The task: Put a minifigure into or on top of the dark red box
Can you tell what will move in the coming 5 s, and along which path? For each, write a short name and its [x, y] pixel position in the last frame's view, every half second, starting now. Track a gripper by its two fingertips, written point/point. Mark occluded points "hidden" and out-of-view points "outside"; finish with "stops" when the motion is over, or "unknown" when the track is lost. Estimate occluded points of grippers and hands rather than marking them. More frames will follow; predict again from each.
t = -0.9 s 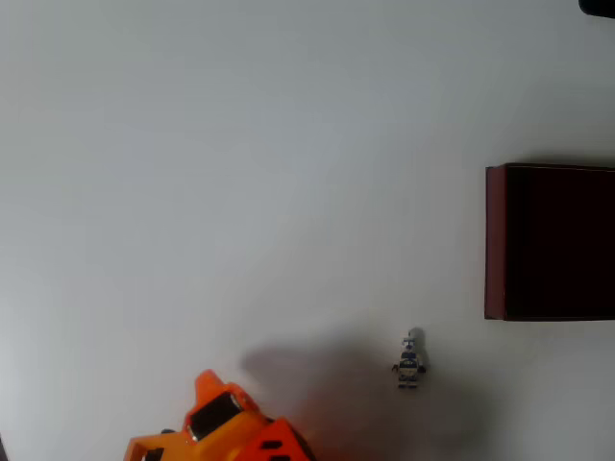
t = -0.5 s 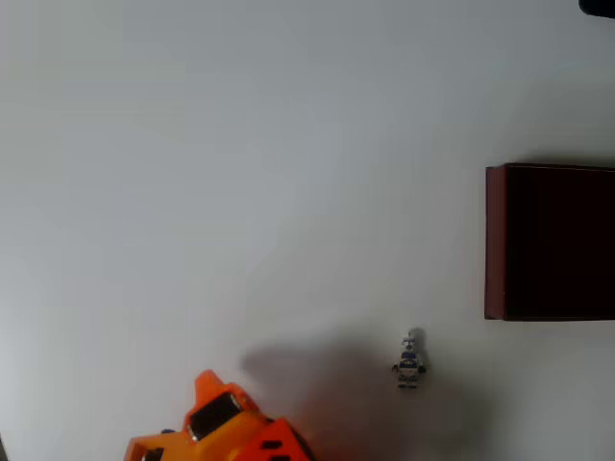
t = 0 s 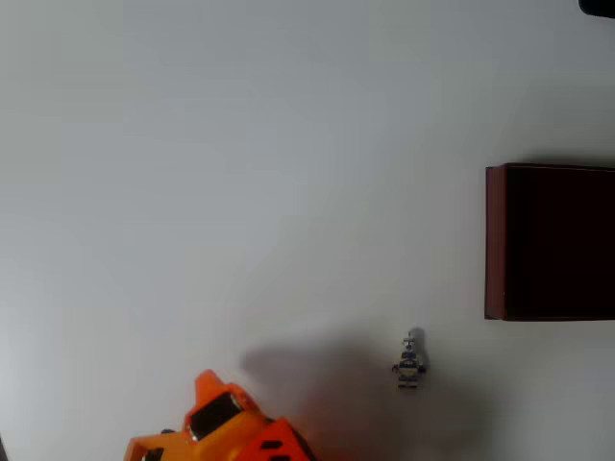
orange robot gripper: [205, 378]/[208, 371] [205, 367]/[209, 357] [212, 344]/[243, 314] [316, 360]/[373, 343] [387, 374]/[449, 382] [397, 379]/[455, 389] [397, 383]/[448, 388] [394, 383]/[441, 388] [392, 377]/[436, 382] [391, 369]/[433, 372] [402, 369]/[441, 374]

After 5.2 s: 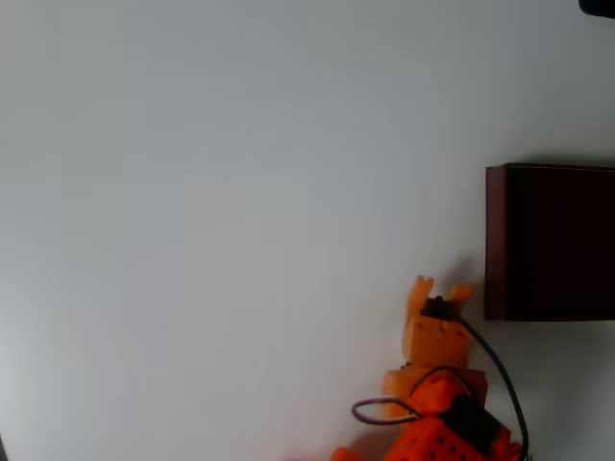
white and blue minifigure: [417, 362] hidden hidden hidden hidden hidden hidden hidden hidden [526, 241] [526, 241]
orange robot gripper: [406, 370]/[445, 376] [402, 364]/[434, 366] [403, 363]/[425, 362] [394, 358]/[415, 355] [388, 354]/[409, 350] [391, 352]/[412, 349] [433, 320]/[454, 316] [509, 272]/[534, 266] [495, 261]/[533, 248] [330, 315]/[373, 288] [234, 352]/[234, 341]

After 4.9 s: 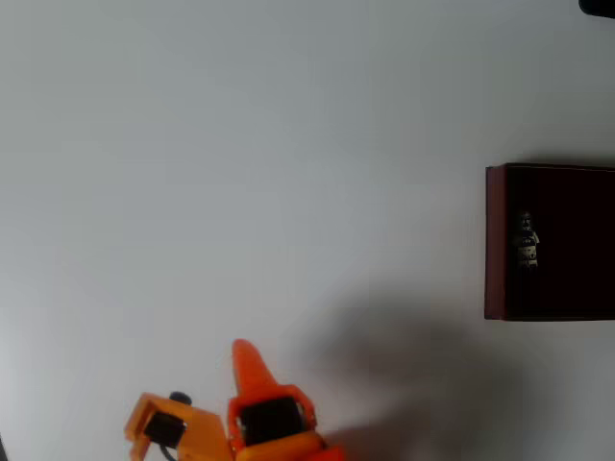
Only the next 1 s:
orange robot gripper: [240, 352]/[240, 340] [194, 354]/[194, 345] [204, 378]/[207, 371]

